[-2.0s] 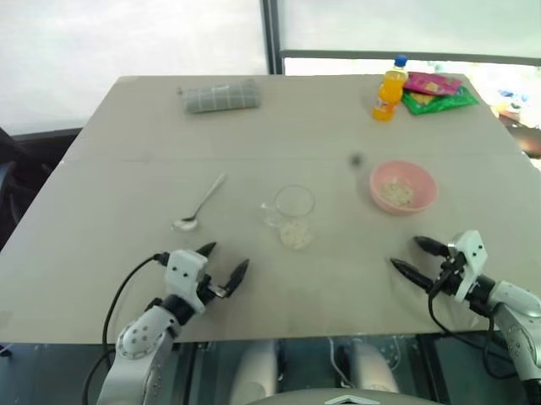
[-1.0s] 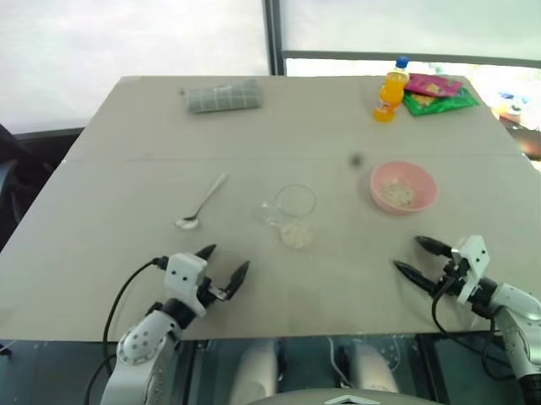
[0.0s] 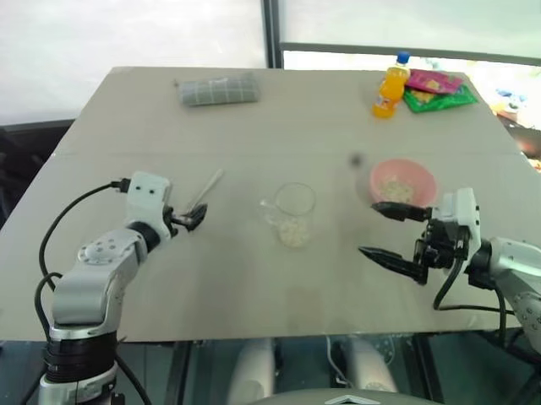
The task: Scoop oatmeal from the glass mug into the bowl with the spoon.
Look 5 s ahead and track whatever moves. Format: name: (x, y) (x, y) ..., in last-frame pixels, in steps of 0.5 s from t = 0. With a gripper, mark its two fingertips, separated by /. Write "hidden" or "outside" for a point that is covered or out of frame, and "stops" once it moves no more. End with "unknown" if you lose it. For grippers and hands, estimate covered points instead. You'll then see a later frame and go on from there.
metal spoon: (199, 201) (199, 200) (204, 197) (206, 194) (223, 165) (273, 106) (303, 91) (308, 107) (320, 109) (343, 95) (368, 83)
left gripper: (166, 191)/(207, 204) (164, 201)/(204, 214) (178, 195)/(212, 205) (208, 197)/(212, 200) (220, 170)/(224, 173) (264, 115)/(268, 119) (291, 101)/(295, 105) (296, 116)/(299, 121) (285, 132)/(294, 141) (249, 152)/(270, 172) (232, 182)/(256, 207)
right gripper: (370, 206)/(358, 248) (371, 205)/(358, 246) (369, 205)/(355, 246) (368, 205)/(353, 245) (361, 175)/(348, 206) (344, 100)/(334, 108) (318, 45)/(308, 44) (318, 56)/(311, 54) (335, 67)/(330, 66) (368, 53)/(363, 52) (401, 41)/(396, 39)

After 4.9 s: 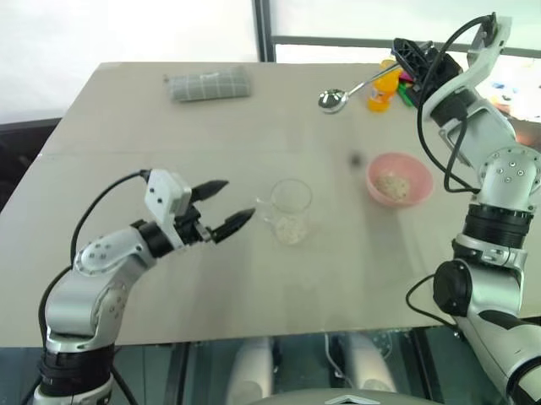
metal spoon: (367, 83) (374, 83) (381, 83) (380, 83) (356, 82) (335, 89) (330, 113) (313, 155) (321, 150) (353, 134) (377, 119)
glass mug: (287, 212) (288, 211) (288, 210) (288, 205) (288, 183) (287, 165) (290, 161) (303, 160) (303, 165) (313, 164) (324, 160)
left gripper: (229, 181)/(255, 208) (244, 183)/(261, 201) (258, 184)/(267, 193) (267, 180)/(271, 184) (263, 163)/(267, 166) (260, 147)/(265, 149) (265, 141)/(269, 143) (279, 139)/(283, 142) (280, 139)/(283, 141) (290, 140)/(293, 143) (301, 136)/(305, 139)
right gripper: (399, 40)/(394, 39) (407, 42)/(403, 40) (416, 43)/(411, 41) (415, 42)/(411, 41) (386, 35)/(382, 33) (358, 38)/(353, 37) (338, 71)/(333, 73) (304, 129)/(300, 133) (331, 114)/(327, 115) (379, 100)/(374, 101) (408, 88)/(404, 90)

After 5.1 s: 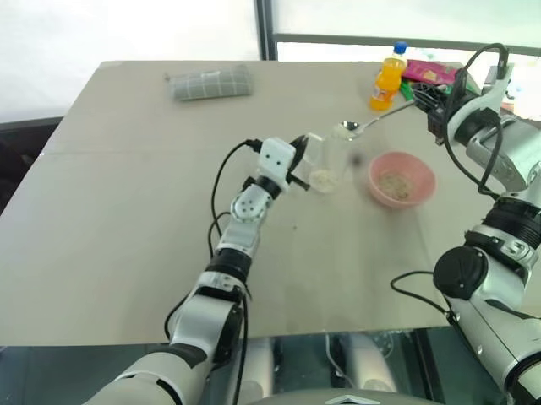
metal spoon: (383, 116) (393, 111) (426, 111) (446, 135) (430, 149) (406, 128) (370, 116) (332, 148) (325, 155) (323, 159) (321, 163)
glass mug: (327, 159) (328, 155) (324, 156) (316, 152) (308, 152) (300, 156) (304, 161) (311, 166) stops
left gripper: (304, 135)/(309, 138) (307, 131)/(311, 133) (303, 133)/(307, 136) (292, 130)/(295, 132) (282, 129)/(286, 131) (273, 134)/(277, 137) (279, 140)/(283, 142) (286, 145)/(290, 148) (272, 154)/(281, 160) (250, 167)/(266, 176) (227, 179)/(251, 193)
right gripper: (416, 84)/(412, 87) (428, 81)/(423, 84) (464, 84)/(459, 87) (485, 109)/(481, 112) (451, 113)/(447, 116) (411, 94)/(407, 97) (385, 69)/(380, 70) (338, 97)/(333, 100) (354, 109)/(341, 114) (387, 131)/(367, 138) (421, 152)/(392, 161)

